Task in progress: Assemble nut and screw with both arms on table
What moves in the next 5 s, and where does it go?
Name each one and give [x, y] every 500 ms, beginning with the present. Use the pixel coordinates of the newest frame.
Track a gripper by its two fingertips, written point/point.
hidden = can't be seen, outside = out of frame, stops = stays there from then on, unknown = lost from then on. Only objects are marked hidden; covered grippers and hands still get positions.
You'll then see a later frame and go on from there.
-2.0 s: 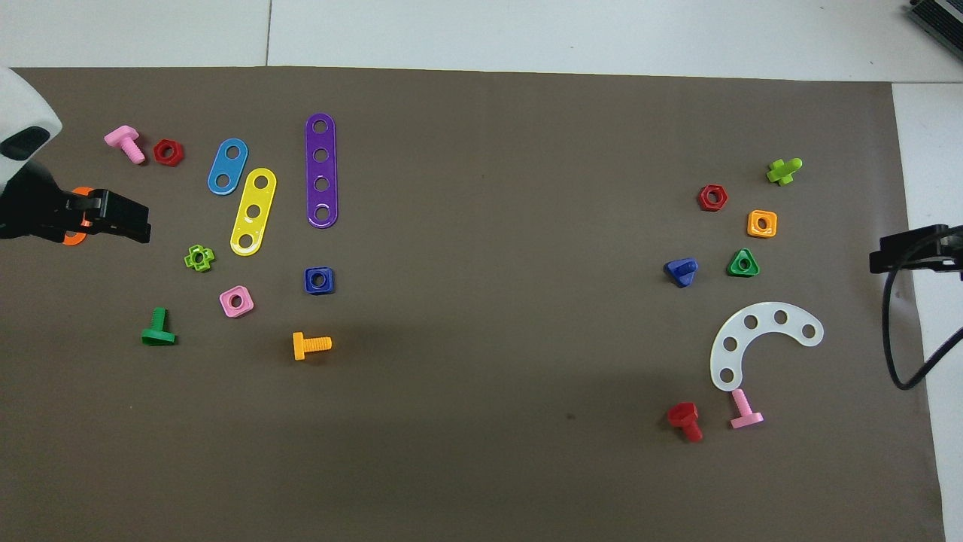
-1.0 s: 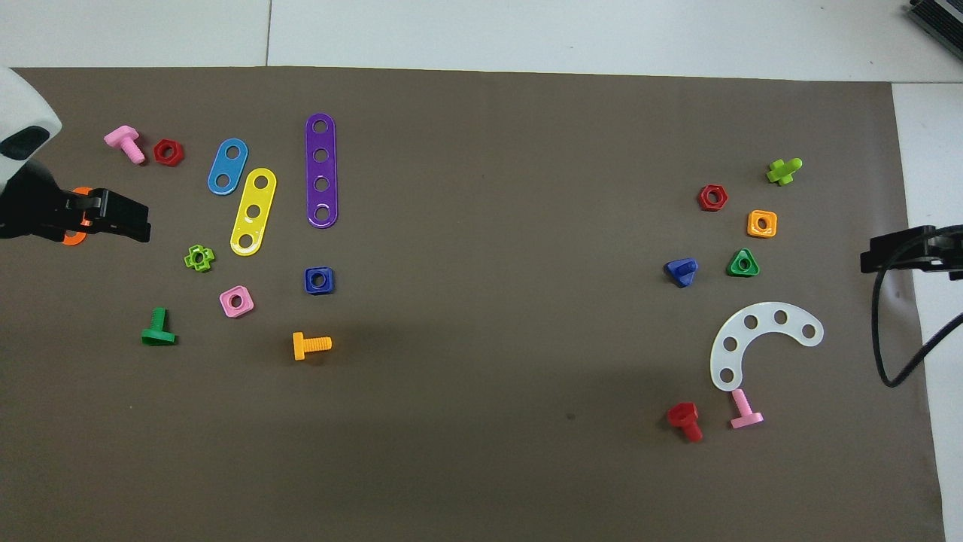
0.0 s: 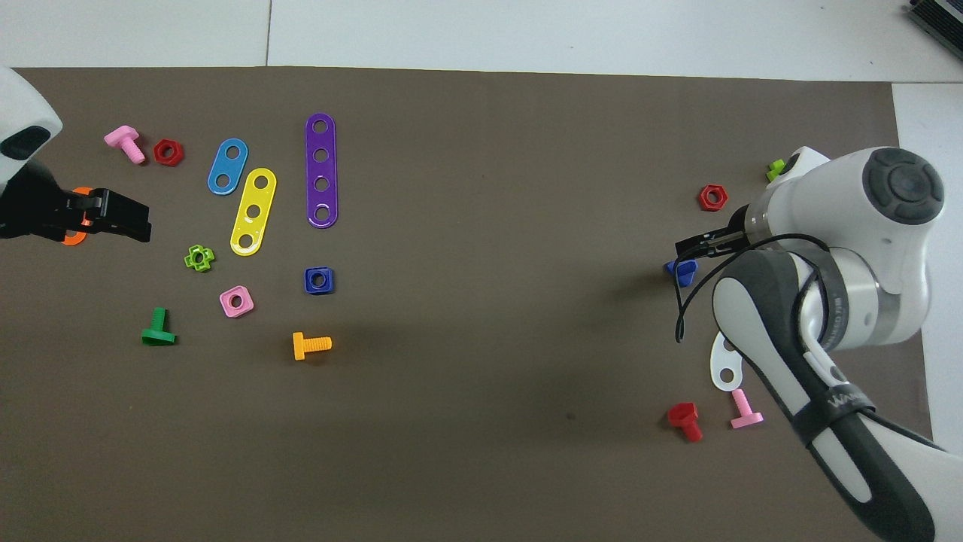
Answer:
blue screw: [682, 273] [682, 273] [685, 274] [686, 275] [671, 255] [562, 238] hidden hidden [450, 244] stops
robot's left gripper: [140, 230]/[58, 231] [143, 231]/[62, 230] [141, 228]/[59, 228] [145, 228]/[63, 227] [143, 227]/[61, 227] [147, 226]/[66, 226] [236, 225]/[167, 227] [287, 232]/[233, 241] [316, 240]/[272, 250] [330, 256]/[291, 264] [335, 270]/[300, 275]
robot's right gripper: [740, 239]/[685, 251] [712, 245]/[663, 256] [695, 260]/[669, 267] [687, 265]/[677, 268] [681, 247]/[670, 249] [575, 219]/[563, 219] [452, 233]/[441, 232] [457, 240]/[446, 239] [477, 239]/[431, 233] [645, 184]/[581, 172] [850, 192]/[776, 182]

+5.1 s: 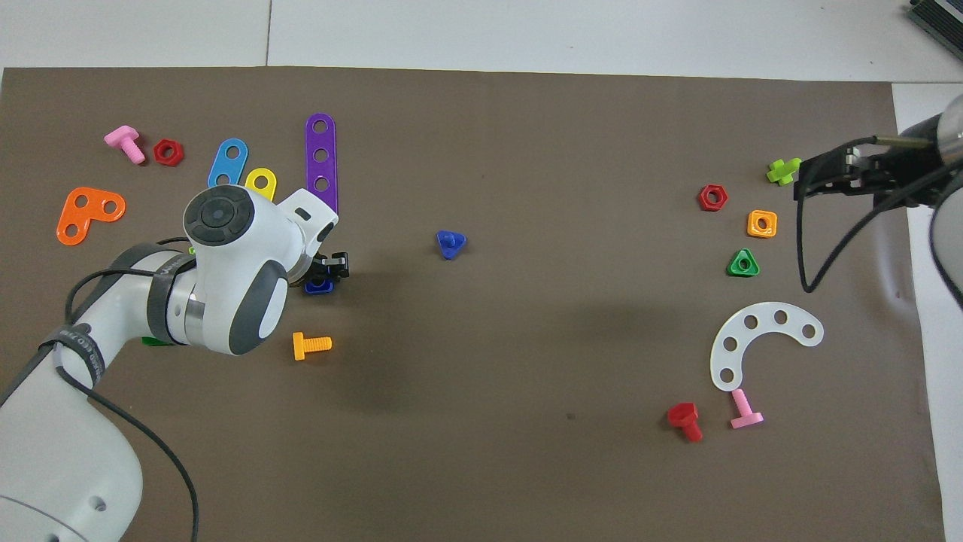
blue square nut: [319, 280] [318, 280] [378, 249] [434, 235] [450, 239] stops
robot's left gripper: [334, 271]/[299, 276] [328, 277]/[302, 279] [364, 241]/[337, 242] [456, 228]/[429, 231] [459, 235]/[434, 237] [466, 241]/[439, 243] [466, 232]/[413, 237] [332, 194]/[269, 199] [165, 240]/[99, 239] [99, 247]/[13, 246] [97, 242]/[10, 242]
robot's right gripper: [870, 199]/[795, 190] [960, 254]/[881, 241] outside/[886, 240] [935, 261]/[854, 253] [923, 257]/[840, 252] [913, 255]/[829, 248] stops

